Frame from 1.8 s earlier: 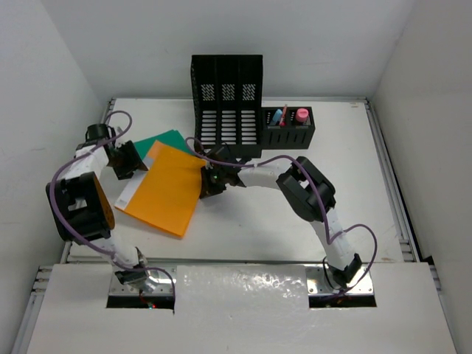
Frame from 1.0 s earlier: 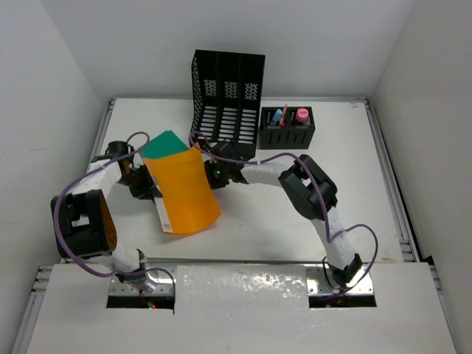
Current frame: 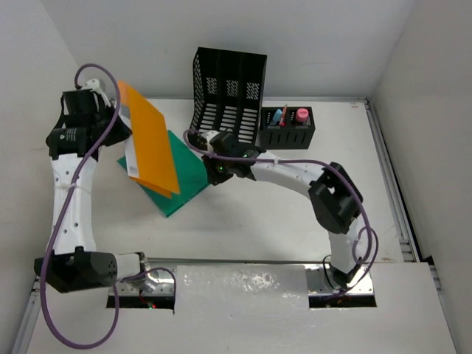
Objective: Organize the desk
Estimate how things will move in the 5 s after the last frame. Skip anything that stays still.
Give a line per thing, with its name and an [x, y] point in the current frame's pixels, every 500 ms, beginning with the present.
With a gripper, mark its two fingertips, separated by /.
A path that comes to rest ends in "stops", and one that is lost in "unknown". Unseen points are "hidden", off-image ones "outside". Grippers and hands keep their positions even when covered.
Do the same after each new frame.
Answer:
orange folder: [149, 140] [142, 83] [168, 81] [167, 76] [153, 113] [149, 127] [159, 135] [159, 122] [160, 119] [160, 126] [158, 129]
robot's left gripper: [127, 132]/[129, 131] [115, 84]/[118, 83] [144, 78]/[146, 78] [139, 68]/[142, 68] [121, 108]/[123, 107] [117, 123]/[119, 122] [133, 126]/[135, 125] [135, 110]/[136, 109] [142, 111]/[143, 110] [137, 115]/[139, 114] [131, 120]/[133, 119]
robot's right gripper: [210, 180]/[214, 177] [225, 165]/[231, 162] [242, 167]/[248, 163] [248, 167]/[254, 163] [225, 158]/[243, 148] [212, 134]/[218, 138] [196, 137]/[195, 139] [187, 149]/[188, 150] [181, 133]/[179, 135] stops

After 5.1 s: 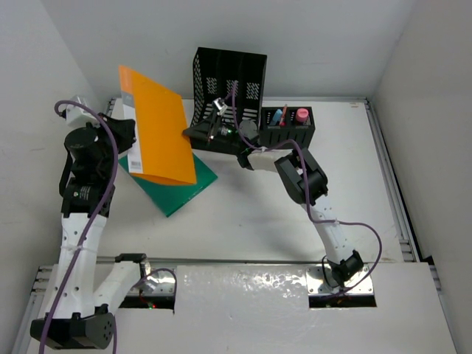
orange folder: [157, 129] [157, 123] [162, 120] [176, 113] [189, 101] [189, 92] [181, 95] [179, 91] [145, 66] [143, 84] [166, 73]
robot's left gripper: [131, 122]/[133, 121] [129, 119]/[131, 117] [127, 124]/[136, 120] [144, 134]/[152, 131] [157, 124]/[166, 122] [174, 116]/[178, 117] [182, 110]/[186, 119] [176, 113]/[179, 115] [136, 91]/[141, 91] [151, 103]/[154, 102] [171, 94]/[174, 94]
robot's right gripper: [183, 132]/[182, 136] [183, 125]/[183, 125] [186, 119]/[186, 119] [193, 106]/[193, 106] [206, 92]/[206, 92] [220, 72]/[220, 72] [208, 85]/[208, 85] [210, 84]/[210, 84] [225, 98]/[220, 104] [245, 124]/[256, 116] [249, 143]/[262, 136]

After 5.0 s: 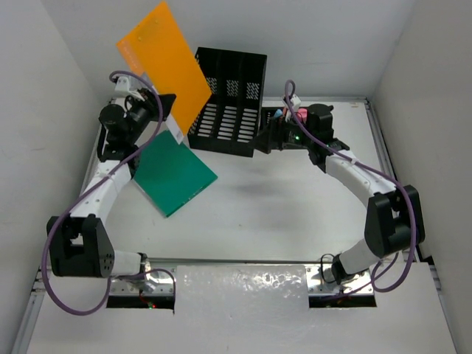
orange folder: [166, 73] [176, 67] [195, 75] [197, 76] [199, 77] [200, 76] [200, 78] [200, 85] [196, 88] stops
robot's left gripper: [171, 94]/[175, 94] [179, 88]/[183, 88] [197, 98]/[201, 99] [199, 101]/[202, 102] [201, 101]/[205, 102] [201, 98]/[205, 99] [203, 101]/[207, 102] [196, 100]/[209, 103] [149, 54]/[169, 53] [130, 176]/[144, 162] [130, 207]/[141, 191]
robot's right gripper: [249, 143]/[262, 136] [252, 149]/[266, 142] [255, 156]/[270, 148] [255, 157]/[270, 149] [254, 156]/[268, 148] [253, 155]/[267, 147] [252, 155]/[266, 148] [252, 156]/[265, 148] [252, 158]/[264, 150] [226, 157]/[237, 150] [207, 168]/[216, 163]

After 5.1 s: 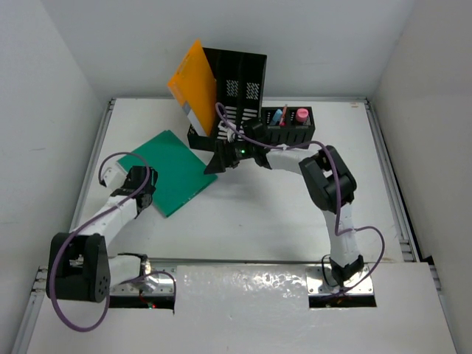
orange folder: [195, 88] [195, 88] [195, 88] [195, 88] [195, 88] [197, 87] [202, 84] stops
green folder: [168, 172] [168, 172] [168, 172] [168, 172] [168, 171] [171, 168] [174, 161] [172, 151] [168, 128] [160, 88] [162, 57]
robot's left gripper: [131, 208]/[142, 192] [136, 206]/[145, 190] [143, 199]/[151, 184] [146, 198]/[154, 184] [148, 198]/[157, 184] [153, 194]/[161, 181] [159, 175]/[164, 168] [174, 171]/[176, 168] [155, 146]/[159, 142] [119, 126]/[125, 124] [153, 95]/[159, 97]
robot's right gripper: [205, 172]/[214, 167] [198, 182]/[207, 177] [196, 179]/[206, 172] [197, 180]/[209, 170] [199, 177]/[209, 168] [201, 175]/[210, 167] [205, 171]/[215, 164] [202, 176]/[212, 168] [202, 187]/[214, 176] [206, 179]/[218, 163] [256, 175]/[279, 161]

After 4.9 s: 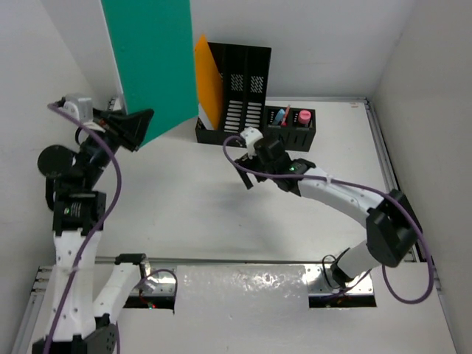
green folder: [153, 55] [204, 64] [217, 49] [223, 52] [227, 53] [233, 67] [234, 69] [235, 69] [235, 78] [233, 80] [238, 81]
robot's left gripper: [146, 104]/[152, 106] [192, 96]/[196, 96] [209, 85]/[214, 86] [219, 93]/[224, 94] [221, 84]/[226, 85] [228, 96]/[234, 96] [229, 106]/[234, 107] [231, 103]/[236, 103] [227, 108]/[234, 108] [213, 93]/[231, 93] [182, 75]/[204, 72]
robot's right gripper: [244, 175]/[265, 160] [280, 171]/[306, 163] [287, 173]/[314, 165] [291, 173]/[318, 165] [294, 175]/[320, 167] [292, 174]/[319, 165] [292, 181]/[318, 172] [290, 185]/[315, 174] [289, 185]/[314, 174] [286, 187]/[311, 176] [284, 184]/[309, 174]

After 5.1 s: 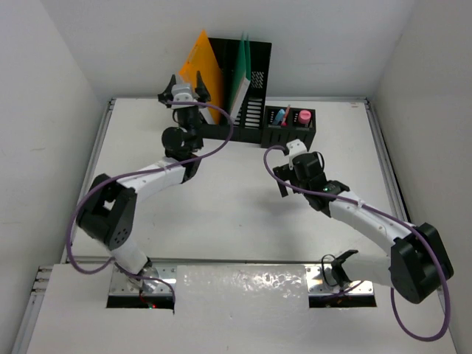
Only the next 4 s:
green folder: [239, 81] [239, 81] [239, 81] [239, 81] [238, 80] [232, 80] [226, 80] stops
robot's left gripper: [175, 74]/[197, 70] [189, 78]/[205, 78] [222, 100]/[247, 108] [229, 86]/[254, 95] [239, 84]/[242, 85] [228, 85]/[234, 85] [193, 69]/[224, 64] [158, 88]/[190, 80] [172, 185]/[198, 177]
robot's right gripper: [283, 182]/[308, 172] [280, 174]/[305, 164] [279, 162]/[305, 151] [280, 163]/[305, 152] [280, 165]/[305, 153] [278, 166]/[303, 155] [277, 168]/[302, 156] [299, 161]/[328, 156] [320, 188]/[349, 193]

